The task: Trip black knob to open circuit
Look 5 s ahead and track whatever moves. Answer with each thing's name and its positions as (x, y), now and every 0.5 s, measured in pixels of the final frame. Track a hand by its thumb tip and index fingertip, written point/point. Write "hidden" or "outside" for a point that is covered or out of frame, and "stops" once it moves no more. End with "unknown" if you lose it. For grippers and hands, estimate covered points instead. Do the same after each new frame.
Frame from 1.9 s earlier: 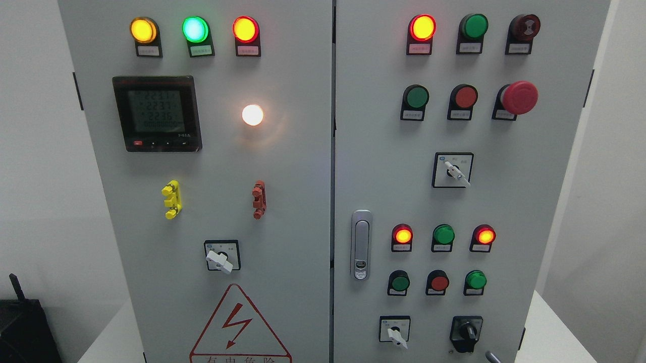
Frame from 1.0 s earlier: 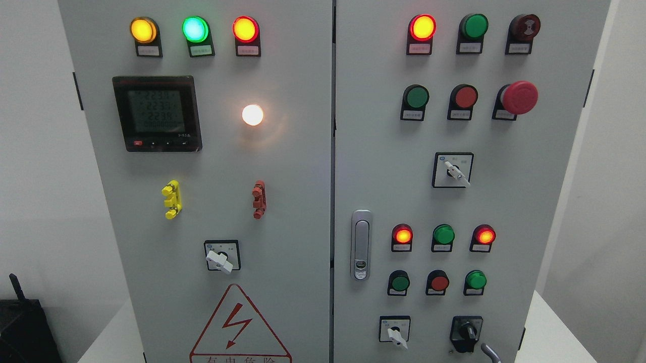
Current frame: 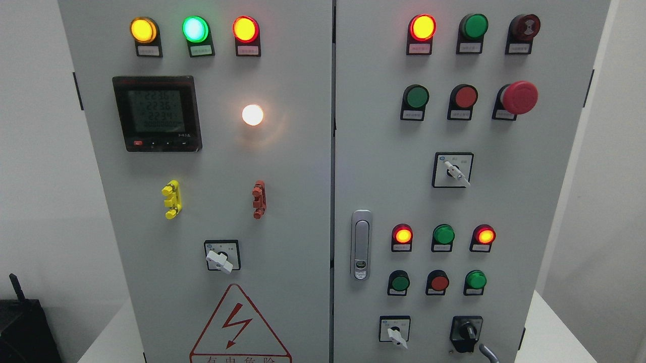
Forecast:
right robot hand: (479, 362)/(481, 346) (477, 362)/(479, 345) (474, 362)/(476, 346) (470, 362)/(472, 346) (468, 362)/(470, 347) (466, 362)/(468, 347) stops

